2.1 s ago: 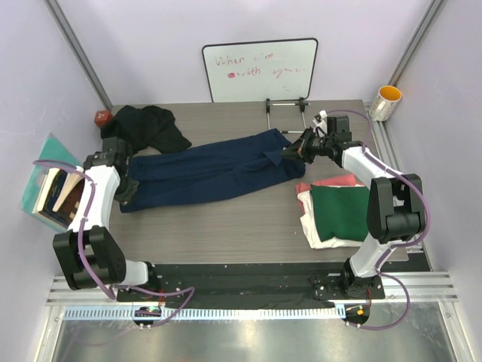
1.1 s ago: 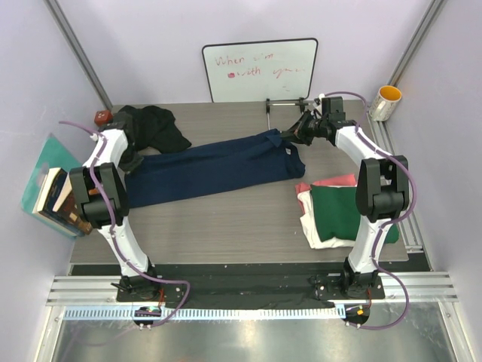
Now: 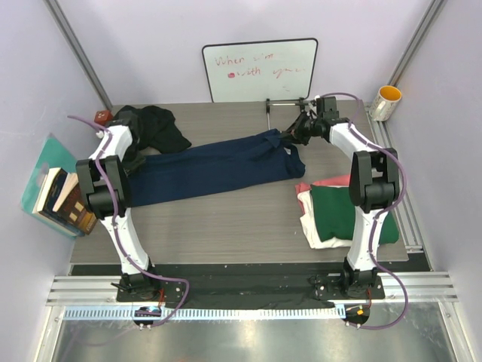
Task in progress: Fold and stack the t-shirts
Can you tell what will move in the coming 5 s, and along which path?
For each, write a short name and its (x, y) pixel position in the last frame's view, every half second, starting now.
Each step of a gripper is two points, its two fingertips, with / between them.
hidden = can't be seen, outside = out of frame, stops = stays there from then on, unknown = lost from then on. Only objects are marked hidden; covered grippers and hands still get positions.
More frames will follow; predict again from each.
navy t-shirt: (213, 170) (213, 170) (213, 170) (213, 170) (213, 171) (212, 174) (211, 178) (211, 183) (210, 198) stops
robot's left gripper: (130, 178)/(137, 174) (126, 173)/(135, 167) (180, 181)/(188, 177) (183, 180)/(189, 178) (182, 183)/(187, 181) (180, 189)/(185, 188) (181, 189)/(185, 188) (181, 198)/(184, 197) (181, 219)/(184, 219) stops
robot's right gripper: (280, 138)/(281, 138) (279, 121)/(283, 125) (276, 125)/(279, 128) (254, 160)/(256, 161) (273, 184)/(274, 184) (270, 175)/(271, 175) (269, 169)/(269, 169) (274, 178)/(274, 178) (280, 193)/(280, 193) (263, 160)/(265, 161) (263, 153)/(274, 153)

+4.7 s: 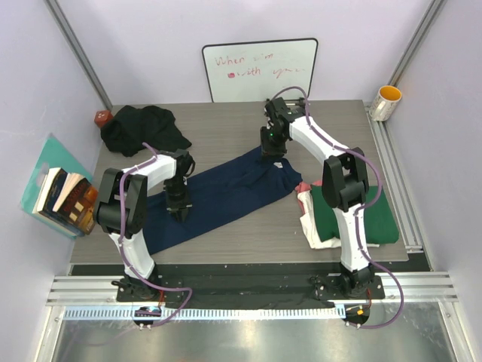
robot's right gripper: (262, 160)/(268, 161) (264, 153)/(275, 153) (262, 160)/(274, 161) (259, 162)/(271, 165) (258, 157)/(268, 160) (259, 161)/(262, 162) (266, 152)/(279, 153) (271, 159)/(284, 157) (263, 161)/(276, 159) (258, 160)/(268, 159) (255, 157)/(255, 157)

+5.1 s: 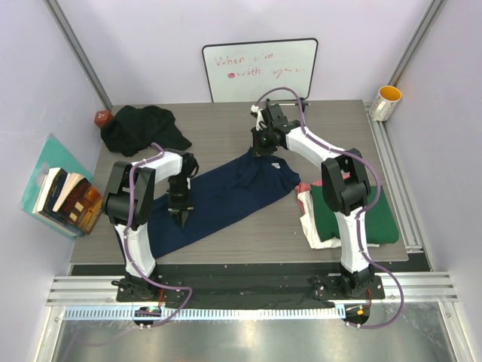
robot's left gripper: (181, 226)/(183, 226) (181, 227)/(183, 227) (181, 227)/(183, 227) (181, 227)/(183, 227) (190, 186)/(197, 185) (236, 170)/(236, 170) (258, 176)/(258, 176) (262, 172)/(262, 172) (239, 173)/(239, 173) (214, 165)/(214, 165) (204, 164)/(207, 164)
robot's right gripper: (253, 156)/(253, 156) (248, 154)/(248, 154) (256, 151)/(262, 151) (259, 149)/(268, 149) (265, 162)/(273, 162) (268, 185)/(268, 185) (268, 186)/(268, 186) (268, 186)/(268, 186) (264, 185)/(264, 185) stops

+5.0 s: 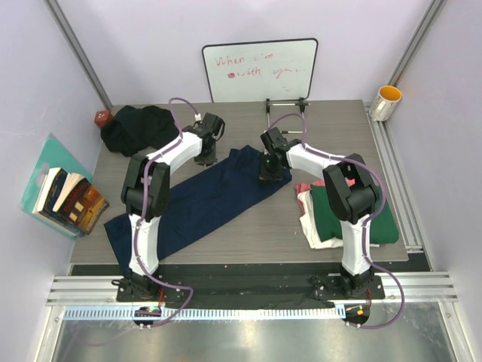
navy t-shirt: (200, 205) (199, 201) (196, 196) (199, 195) (211, 192) (223, 179) stops
robot's left gripper: (204, 164)/(206, 164) (193, 190)/(197, 190) (189, 221)/(189, 221) (199, 225)/(199, 225) (222, 215)/(222, 215) (244, 191)/(244, 191) (240, 199)/(240, 199) (218, 177)/(231, 176) (185, 220)/(200, 218) (179, 226)/(195, 220) (185, 231)/(199, 223)
robot's right gripper: (261, 184)/(261, 184) (262, 174)/(262, 174) (249, 155)/(249, 155) (234, 146)/(235, 146) (235, 135)/(238, 137) (253, 117)/(258, 120) (254, 115)/(258, 118) (256, 136)/(261, 140) (250, 199)/(257, 201) (260, 230)/(269, 232) (248, 238)/(257, 240)

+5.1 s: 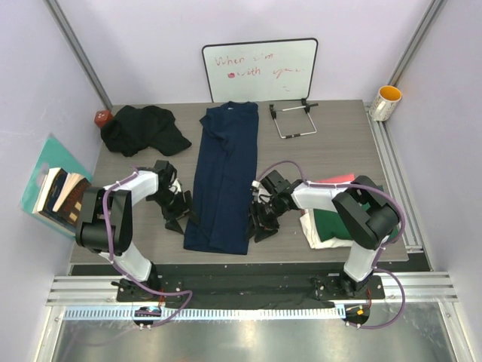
navy t-shirt: (224, 179) (224, 179) (224, 178) (226, 174) (227, 160) (229, 150) (230, 148) (230, 147) stops
robot's left gripper: (185, 232)/(199, 224) (184, 245)/(198, 236) (192, 240)/(193, 239) (191, 230)/(192, 230) (193, 212)/(193, 212) (202, 168)/(202, 168) (207, 166)/(212, 163) (205, 153)/(213, 147) (217, 157)/(226, 153) (230, 180)/(239, 177) (226, 185)/(234, 182)
robot's right gripper: (246, 239)/(255, 240) (238, 243)/(245, 246) (237, 246)/(237, 246) (244, 241)/(244, 241) (240, 211)/(240, 211) (245, 170)/(245, 170) (245, 171)/(245, 171) (241, 165)/(246, 167) (244, 143)/(247, 147) (242, 135)/(244, 142) (248, 138)/(250, 145)

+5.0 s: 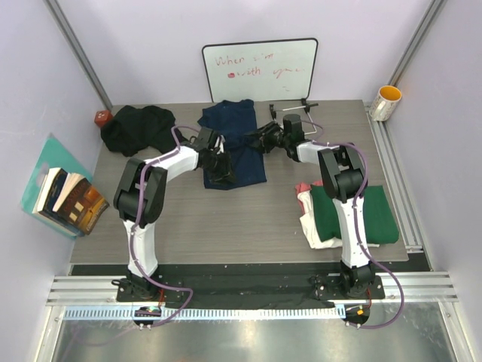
navy t-shirt: (233, 145) (232, 146) (232, 146) (231, 146) (230, 161) (237, 181) (239, 185) (239, 185) (240, 179) (237, 174) (236, 173)
robot's left gripper: (227, 184)/(236, 181) (216, 198)/(225, 196) (214, 188)/(223, 185) (219, 180)/(222, 179) (218, 192)/(218, 192) (200, 222)/(206, 222) (202, 199)/(210, 198) (215, 193)/(222, 192) (213, 192)/(219, 191) (190, 181)/(203, 179) (192, 200)/(206, 195)
robot's right gripper: (245, 135)/(247, 143) (259, 135)/(261, 143) (255, 125)/(257, 130) (246, 169)/(246, 169) (253, 186)/(253, 186) (263, 220)/(263, 220) (250, 181)/(252, 181) (259, 189)/(259, 189) (261, 183)/(261, 183) (263, 175)/(269, 176) (268, 192)/(276, 193)

